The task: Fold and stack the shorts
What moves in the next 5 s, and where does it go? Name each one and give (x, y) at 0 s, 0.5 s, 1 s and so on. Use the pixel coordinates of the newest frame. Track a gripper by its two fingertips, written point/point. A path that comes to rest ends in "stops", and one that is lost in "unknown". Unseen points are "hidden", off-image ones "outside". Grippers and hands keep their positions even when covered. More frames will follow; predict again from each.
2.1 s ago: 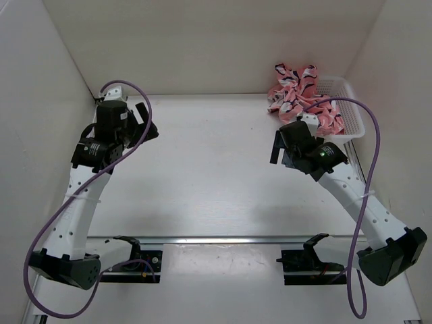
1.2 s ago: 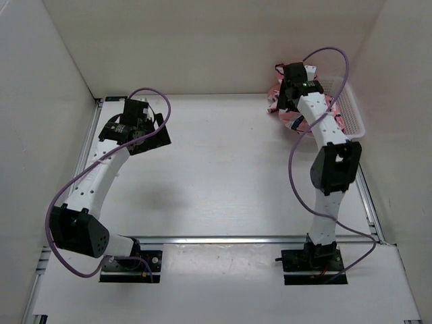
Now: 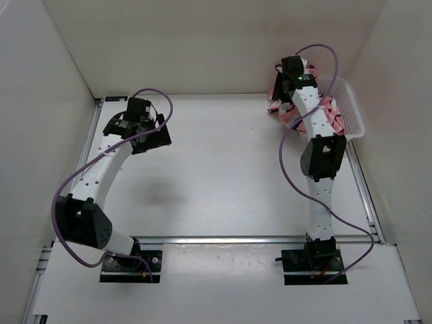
pink shark-print shorts: (304, 102) (289, 103) (263, 110) (242, 138) (242, 137) (242, 133) (220, 112) (220, 144) (228, 157) stops
robot's left gripper: (147, 150)/(168, 143) (143, 152)/(164, 145) (102, 143)/(123, 129) (133, 161)/(152, 151) (160, 174)/(178, 166) (174, 161)/(174, 161) (153, 97)/(153, 97) (149, 170)/(168, 160) (144, 211)/(161, 197) (165, 198)/(165, 198) (167, 195)/(167, 195)
robot's right gripper: (280, 100)/(295, 102) (284, 81)/(284, 81) (213, 108)/(224, 105) (249, 141)/(265, 144) (264, 177)/(274, 189) (261, 173)/(261, 173) (266, 88)/(266, 88) (270, 193)/(270, 193) (275, 190)/(275, 190) (273, 196)/(288, 209) (277, 200)/(278, 201)

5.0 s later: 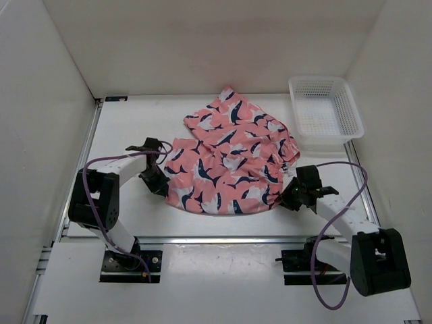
pink shark-print shorts: (228, 158) (224, 138) (214, 142) (205, 167) (198, 164) (196, 160) (202, 172) (206, 181) (206, 181) (206, 181) (202, 179)
robot's left gripper: (167, 195)/(167, 195) (156, 141)/(156, 141) (92, 99)/(92, 99) (102, 79)/(102, 79) (143, 97)/(143, 97) (138, 106)/(138, 106) (152, 179)/(152, 179) (147, 208)/(165, 194) (148, 166)/(160, 158) (156, 165)/(156, 165) (149, 144)/(149, 144)
robot's right gripper: (276, 199)/(279, 202) (284, 154)/(284, 154) (319, 119)/(319, 119) (304, 123)/(304, 123) (260, 134)/(260, 134) (257, 127)/(257, 127) (272, 163)/(272, 163) (267, 179)/(284, 187) (269, 174)/(286, 182) stops

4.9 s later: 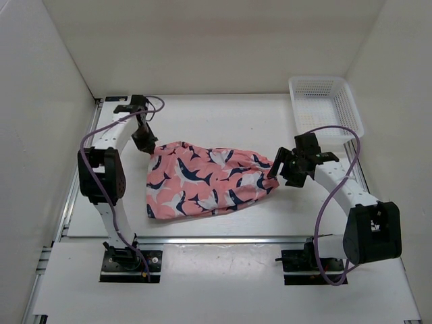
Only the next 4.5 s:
pink shark-print shorts: (205, 180) (195, 176) (194, 176) (205, 172) (217, 166) (209, 164) (206, 165) stops
robot's left gripper: (151, 153)/(151, 153) (135, 151)/(153, 142) (127, 156)/(144, 145) (130, 164)/(144, 153) (159, 171)/(159, 171) (168, 174)/(168, 174) (169, 173)/(169, 173) (153, 163)/(159, 159) (187, 145)/(187, 145) (180, 148)/(194, 144)
robot's right gripper: (268, 175)/(285, 183) (266, 173)/(284, 183) (252, 173)/(265, 183) (265, 174)/(265, 174) (277, 158)/(277, 158) (238, 137)/(238, 137) (188, 152)/(188, 152) (191, 154)/(200, 152) (225, 156)/(225, 156) (217, 150)/(235, 152)

